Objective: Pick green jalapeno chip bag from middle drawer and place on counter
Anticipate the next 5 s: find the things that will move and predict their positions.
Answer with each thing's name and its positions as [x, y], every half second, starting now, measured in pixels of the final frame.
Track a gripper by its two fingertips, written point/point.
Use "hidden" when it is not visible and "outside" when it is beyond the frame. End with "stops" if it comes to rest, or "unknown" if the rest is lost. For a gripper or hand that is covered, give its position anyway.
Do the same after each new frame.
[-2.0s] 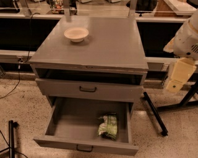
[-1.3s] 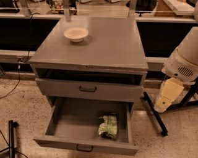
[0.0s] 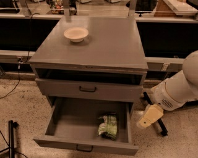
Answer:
robot gripper: [140, 126]/[151, 89] [129, 124]/[139, 88] [118, 130]/[125, 95] [111, 139]/[115, 104] [110, 138]/[114, 105] [107, 135]/[113, 104] [105, 134]/[111, 105] [104, 134]/[108, 106] [102, 135]/[105, 108] [102, 129]/[104, 114] [102, 124]/[103, 117]

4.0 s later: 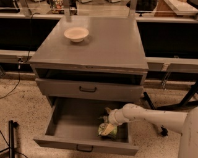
green jalapeno chip bag: [108, 126] [108, 125] [108, 123] [107, 122] [108, 120] [110, 117] [115, 111] [125, 103] [133, 93] [136, 81] [131, 67]
robot gripper: [102, 135]/[105, 108] [102, 129]/[104, 114] [102, 124]/[103, 117] [102, 121]/[102, 118] [102, 118]/[103, 116] [106, 114]/[107, 112] [116, 107]/[116, 105] [126, 97]/[126, 95] [135, 85]/[134, 83] [138, 71]/[136, 68] [133, 54]/[131, 50]

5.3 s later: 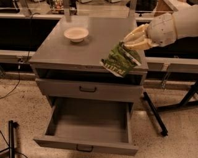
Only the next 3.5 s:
green jalapeno chip bag: [121, 60] [114, 54] [111, 45] [112, 36] [112, 35] [110, 36] [110, 36] [101, 53]
robot gripper: [124, 45]/[123, 42] [116, 37]/[116, 34] [113, 29]/[114, 26] [113, 21]/[114, 18] [112, 21]/[113, 18] [110, 23]/[111, 20] [109, 23]/[110, 19] [102, 32]/[124, 11]

